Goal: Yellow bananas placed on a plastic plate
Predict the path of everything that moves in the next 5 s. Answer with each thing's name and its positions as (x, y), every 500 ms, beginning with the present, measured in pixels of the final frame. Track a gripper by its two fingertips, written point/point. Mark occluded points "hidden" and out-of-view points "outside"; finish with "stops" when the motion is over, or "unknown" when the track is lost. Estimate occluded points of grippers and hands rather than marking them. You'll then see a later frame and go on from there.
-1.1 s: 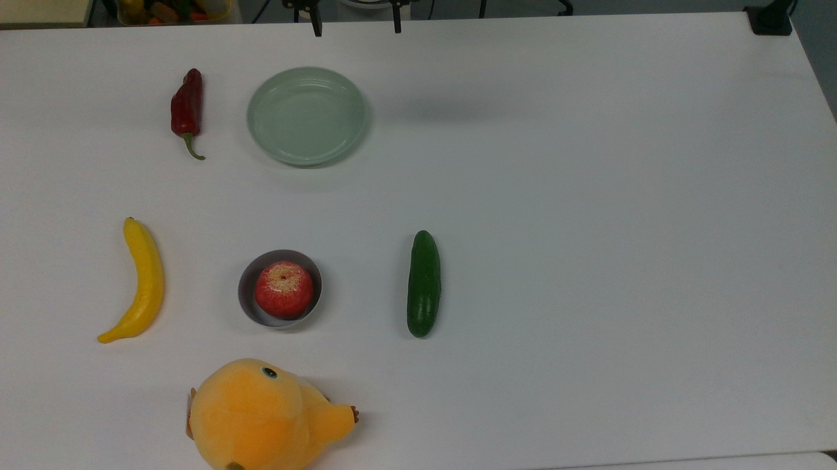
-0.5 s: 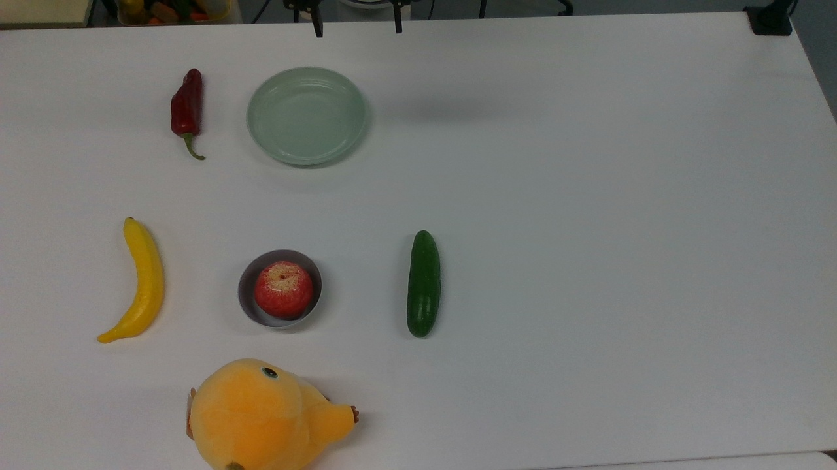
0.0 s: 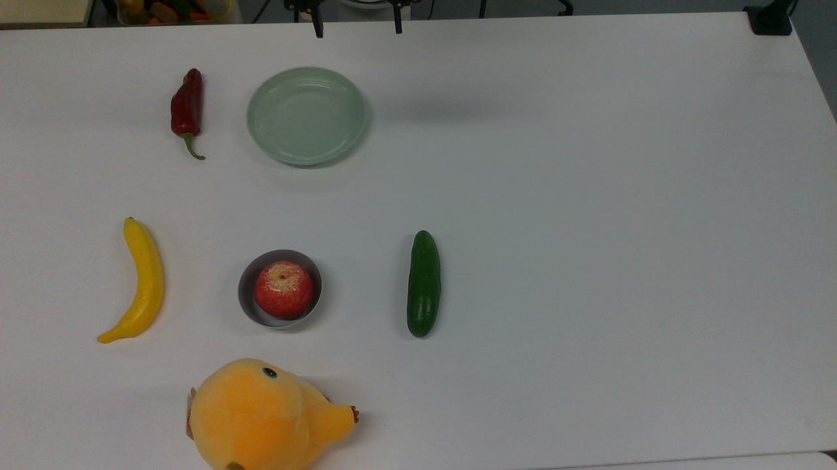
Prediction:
yellow banana: (143, 285) (143, 285) (143, 285) (143, 285) (143, 285) (143, 284) (143, 283) (172, 229) (220, 144) (285, 96) (311, 108)
gripper: (323, 34)/(395, 31) (316, 41)/(387, 39) (219, 109)/(291, 114) (106, 173)/(178, 177) (105, 250)/(170, 257) (124, 277)/(183, 283) (149, 287)/(168, 289) (139, 258)/(160, 259) (219, 135)/(239, 133) (285, 82)/(303, 78) (315, 98)/(332, 95)

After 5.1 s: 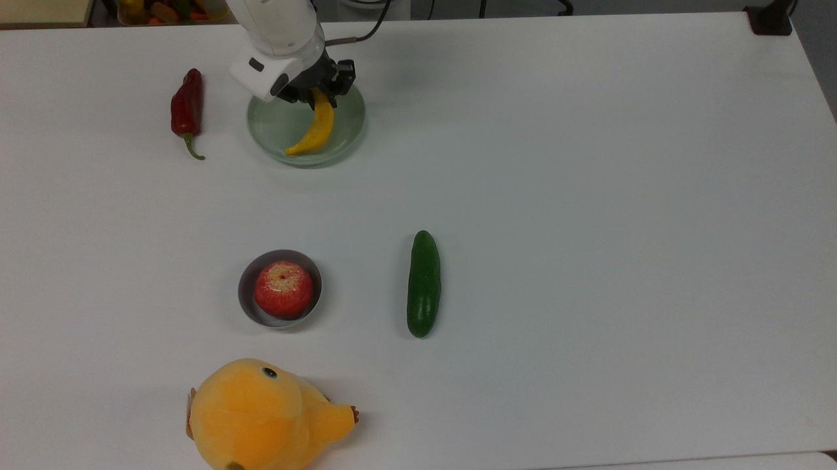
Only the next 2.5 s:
gripper: (316, 106)/(333, 104) (310, 117)/(338, 114) (294, 107)/(347, 102) (294, 54)/(357, 53) (305, 15)/(375, 22) (306, 27)/(381, 26)

